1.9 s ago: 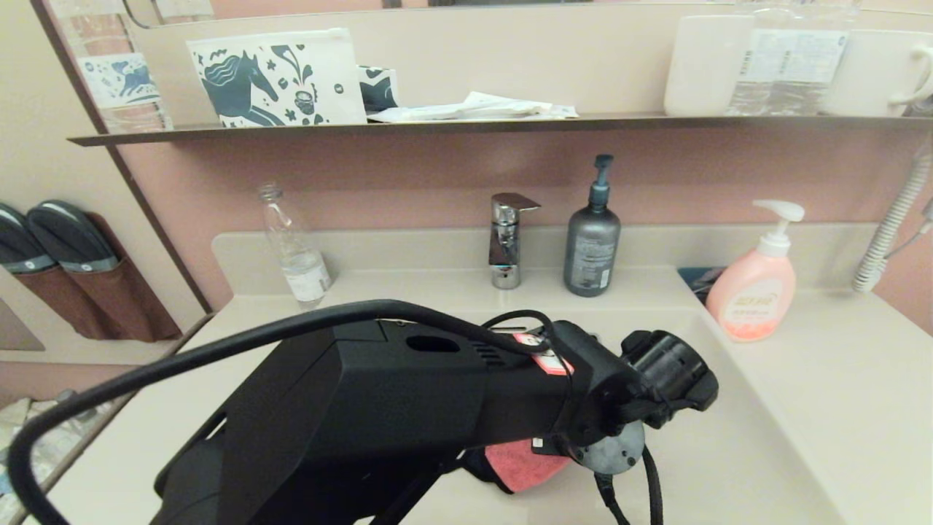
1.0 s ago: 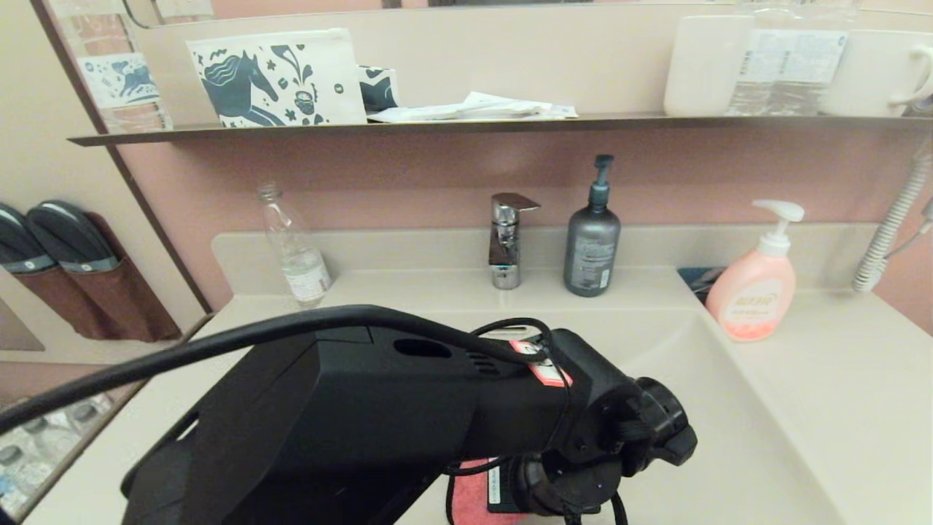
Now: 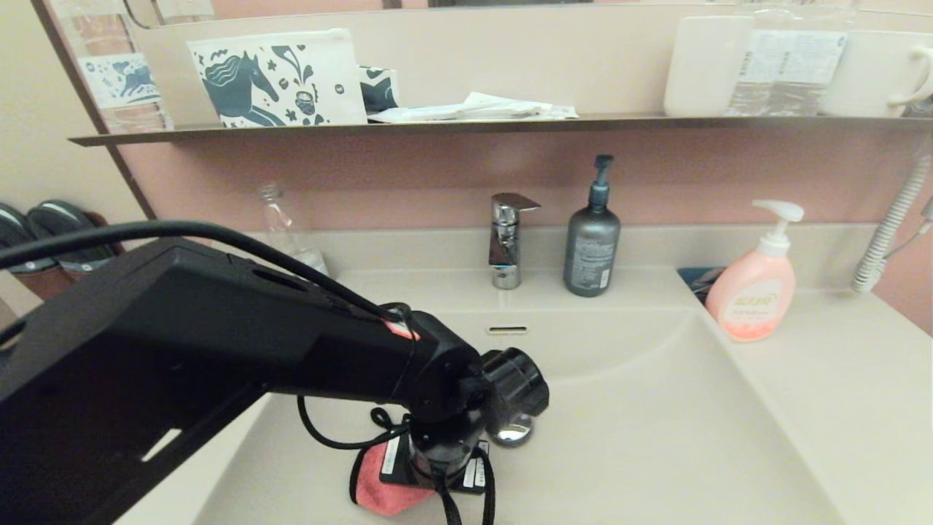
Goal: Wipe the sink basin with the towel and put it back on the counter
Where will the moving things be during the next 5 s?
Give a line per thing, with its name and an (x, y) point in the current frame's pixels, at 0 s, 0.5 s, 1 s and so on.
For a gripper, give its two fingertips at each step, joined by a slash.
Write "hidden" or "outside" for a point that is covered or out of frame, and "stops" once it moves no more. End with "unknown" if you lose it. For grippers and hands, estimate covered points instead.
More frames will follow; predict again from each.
red towel with black trim: (408, 467) (409, 435) (420, 423) (435, 416) (454, 415) (477, 418) (502, 418) (519, 417) (530, 423) (525, 446) (488, 475)
robot's left gripper: (427, 470)/(430, 470) (432, 425)/(435, 426) (439, 408)/(442, 408) (451, 401)/(453, 401) (483, 400)/(485, 400) (516, 400)/(518, 400) (530, 402)/(533, 402) (549, 394)/(551, 395) (566, 404)/(569, 404) (553, 449)/(555, 450) (515, 482)/(518, 483)

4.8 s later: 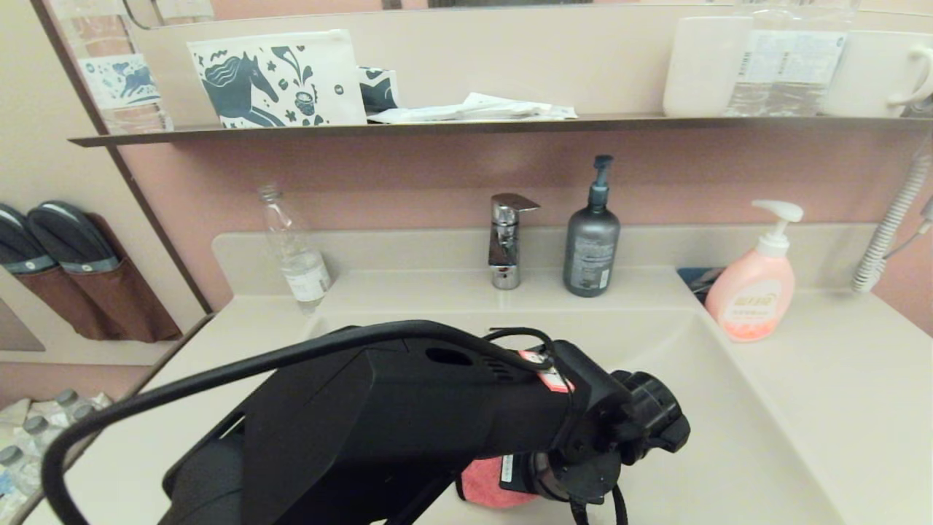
red towel with black trim: (516, 464) (445, 491) (379, 487) (337, 487) (318, 489) (328, 447) (329, 404) (326, 398) (322, 405) (323, 431) (327, 470)
robot's left gripper: (533, 474)/(535, 474) (469, 496)/(472, 497) (397, 493)/(400, 494) (340, 476)/(343, 477) (309, 499)/(312, 501) (312, 462)/(315, 464) (307, 414)/(309, 416) (310, 384)/(312, 385) (303, 407)/(305, 409) (320, 446)/(322, 447) (321, 494)/(324, 496)

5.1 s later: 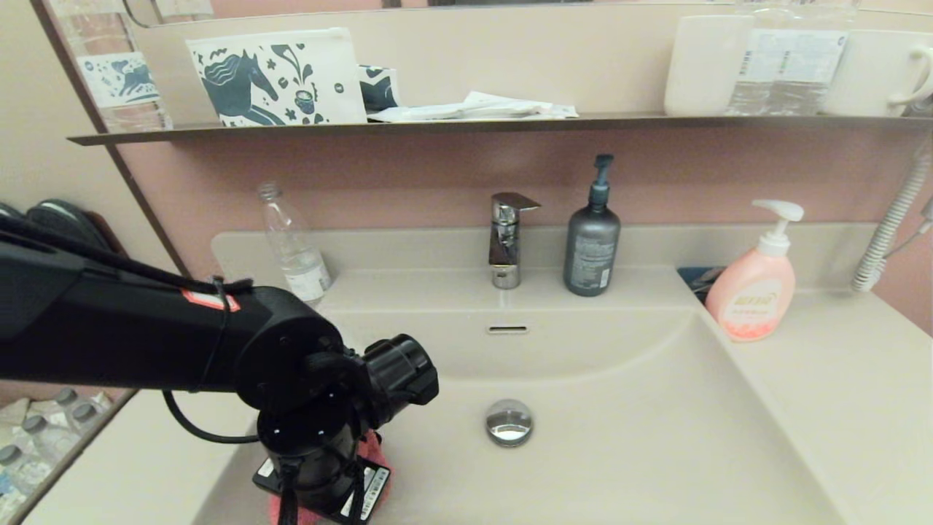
red towel with black trim: (328, 480) (355, 455) (356, 415) (352, 391) (340, 370) (327, 355) (296, 391) (239, 426) (190, 422) (162, 401) (119, 381)
robot's left gripper: (326, 497)/(329, 499) (377, 447)/(380, 447) (369, 401)/(372, 402) (362, 373)/(364, 374) (342, 357)/(344, 359) (322, 346)/(324, 347) (282, 393)/(284, 395) (220, 418)/(223, 419) (182, 375)/(186, 376) (145, 341)/(149, 342) (72, 311)/(76, 312)

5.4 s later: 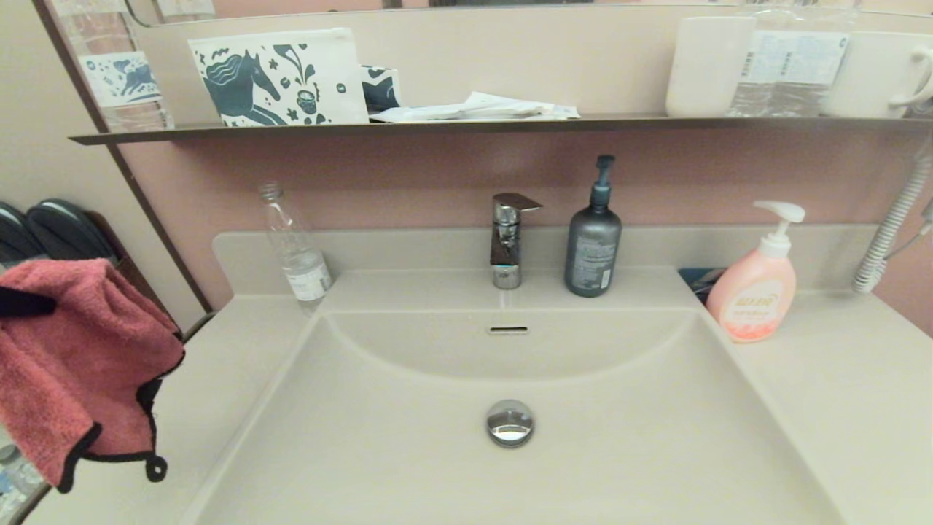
red towel with black trim: (85, 365) (139, 398) (160, 423) (167, 435) (173, 448) stops
robot's left gripper: (47, 311)/(51, 311) (113, 352)/(116, 352) (135, 384)/(138, 384) (159, 409)/(162, 409) (155, 430)/(187, 430) (125, 424)/(191, 426) (82, 410)/(169, 416) (95, 405)/(128, 407) (130, 401)/(131, 401) (108, 413)/(109, 413) (2, 492)/(4, 492)

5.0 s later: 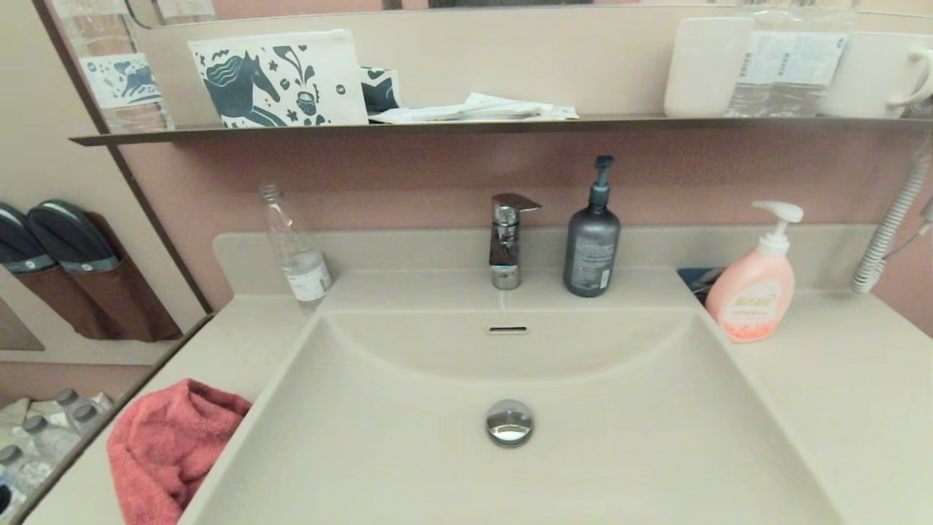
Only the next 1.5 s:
robot's left gripper: (2, 492)/(4, 492) outside outside outside

